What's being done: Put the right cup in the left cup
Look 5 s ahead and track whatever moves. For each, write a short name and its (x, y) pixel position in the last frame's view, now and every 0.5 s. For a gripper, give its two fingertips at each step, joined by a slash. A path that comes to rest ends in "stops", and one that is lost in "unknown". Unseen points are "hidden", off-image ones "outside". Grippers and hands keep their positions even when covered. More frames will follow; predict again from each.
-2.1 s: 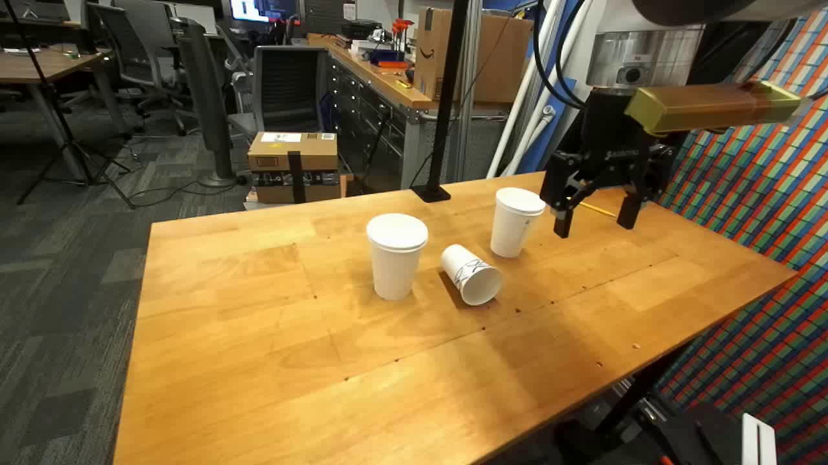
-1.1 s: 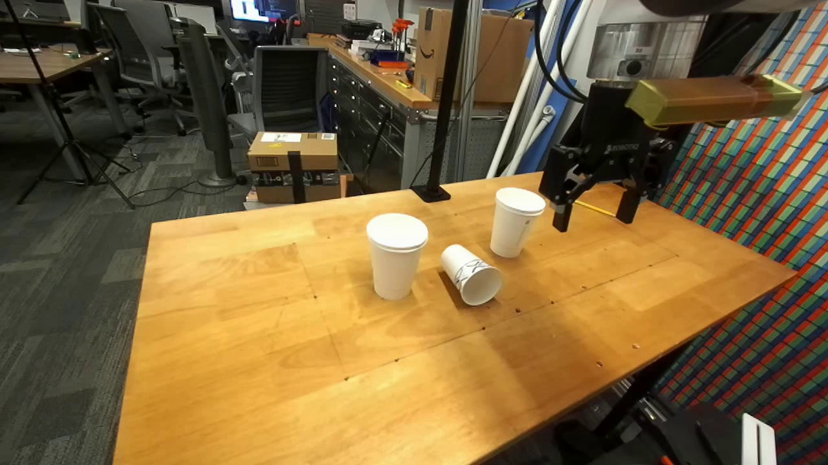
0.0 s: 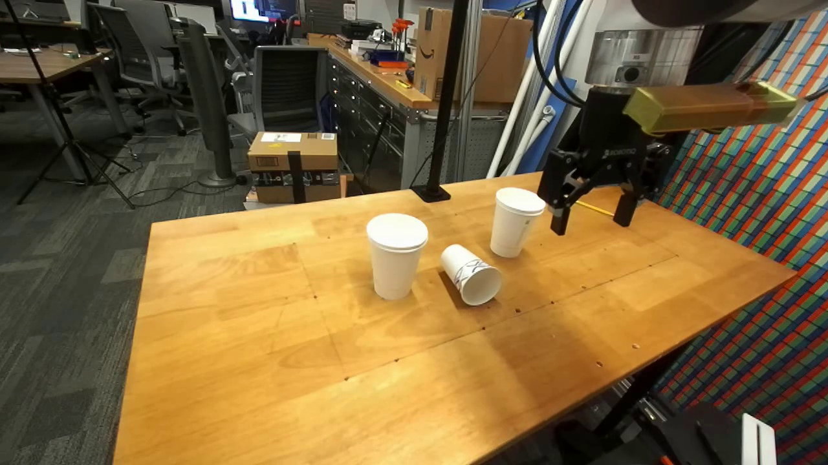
gripper: (619, 222)/(561, 231) (599, 215)/(546, 224) (596, 217)/(545, 226) (556, 163)/(509, 167) (538, 153)/(490, 157) (534, 170)/(482, 176) (551, 195)/(502, 199) (537, 202)/(492, 208) (518, 202)/(477, 214) (521, 184)/(484, 193) (512, 195)/(475, 204)

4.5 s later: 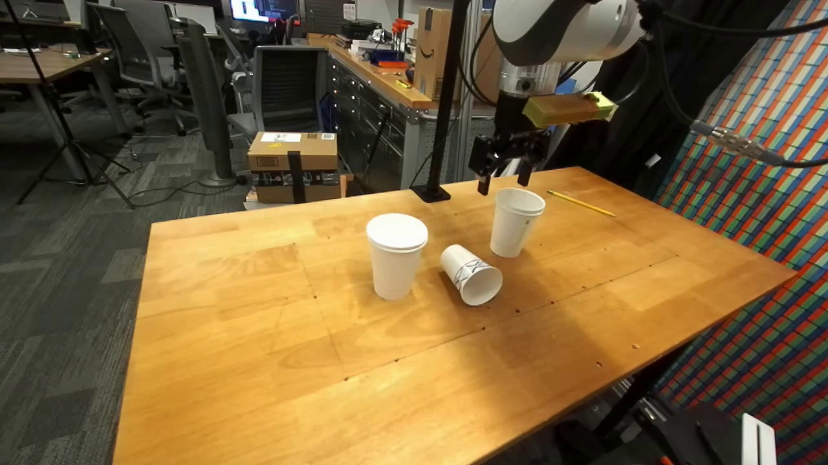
white paper cup with small logo: (516, 222) (516, 223) (515, 223) (519, 229) (521, 232) (522, 232) (510, 198) (476, 177) (443, 156) (415, 144) (408, 164)
gripper: (521, 184)/(485, 193) (513, 194)/(476, 203) (517, 219)/(478, 229) (519, 244)/(494, 251) (508, 245)/(507, 245) (507, 246)/(507, 246) (494, 210)/(494, 210) (453, 160)/(453, 160) (410, 139)/(410, 139) (392, 163)/(392, 163) (388, 183)/(388, 183)

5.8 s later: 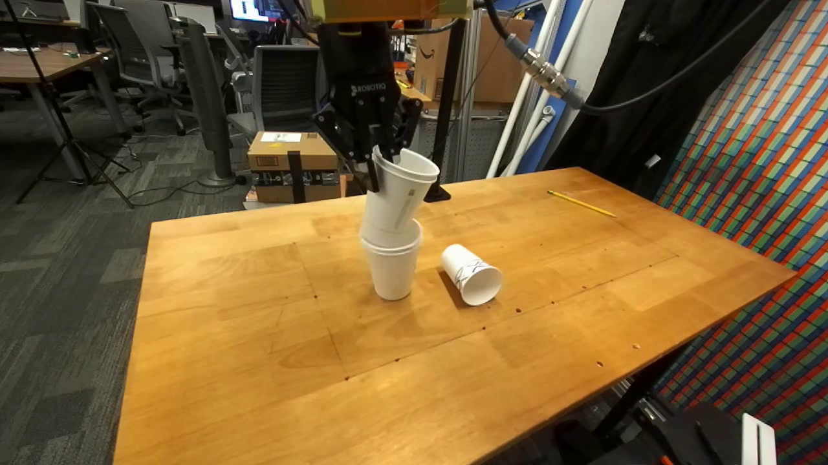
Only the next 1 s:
white paper cup with small logo: (397, 198) (395, 251) (395, 251)
gripper: (389, 186)/(380, 189) (410, 179)/(361, 192) (418, 158)/(357, 170)

